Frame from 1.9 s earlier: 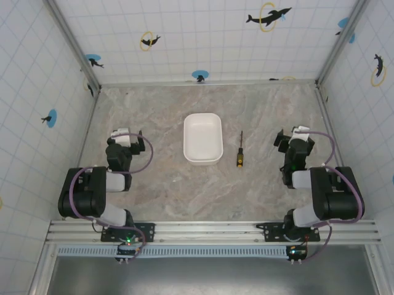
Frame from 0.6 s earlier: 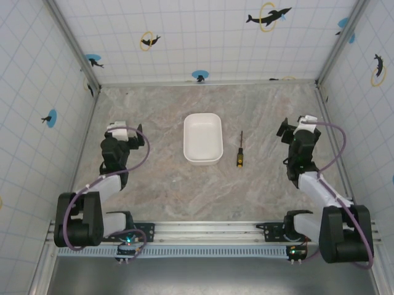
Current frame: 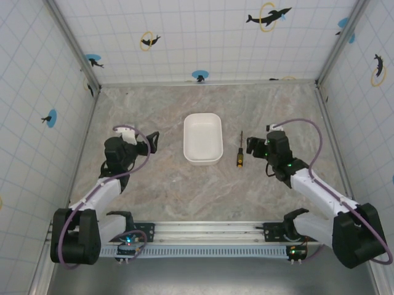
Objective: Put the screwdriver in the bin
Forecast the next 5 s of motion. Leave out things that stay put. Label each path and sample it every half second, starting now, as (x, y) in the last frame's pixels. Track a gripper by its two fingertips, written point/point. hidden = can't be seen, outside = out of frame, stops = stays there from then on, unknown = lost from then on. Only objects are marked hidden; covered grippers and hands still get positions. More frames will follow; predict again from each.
black and yellow screwdriver: (240, 151) (240, 151) (240, 151) (240, 151) (240, 151) (242, 148) (240, 114) (221, 107) (208, 122) (205, 133) (203, 137)
robot's left gripper: (139, 131)/(157, 133) (156, 139)/(171, 140) stops
robot's right gripper: (249, 139)/(268, 142) (236, 151)/(253, 153) (232, 154)/(246, 154) (235, 157)/(245, 157) (236, 158)/(243, 158) (238, 156)/(243, 156) (239, 122)/(245, 122) (215, 118)/(221, 118) (205, 132)/(211, 132) (202, 143)/(207, 143) (201, 146)/(206, 146)

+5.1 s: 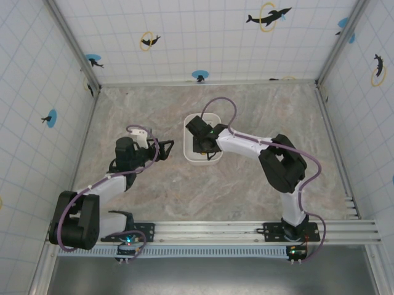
robot's left gripper: (158, 140)/(173, 142) (158, 140)/(173, 142) (158, 140)/(173, 142) (158, 138)/(173, 141) (143, 128)/(162, 129) (129, 125)/(151, 126) (119, 132)/(140, 131) stops
robot's right gripper: (200, 146)/(205, 146) (202, 149)/(207, 149) (199, 149)/(208, 149) (198, 148)/(211, 148) (207, 128)/(222, 124) (262, 127)/(278, 127) (281, 137)/(297, 139) (280, 131)/(295, 133) (281, 130)/(296, 133) (281, 130)/(297, 133) (279, 130)/(301, 134)

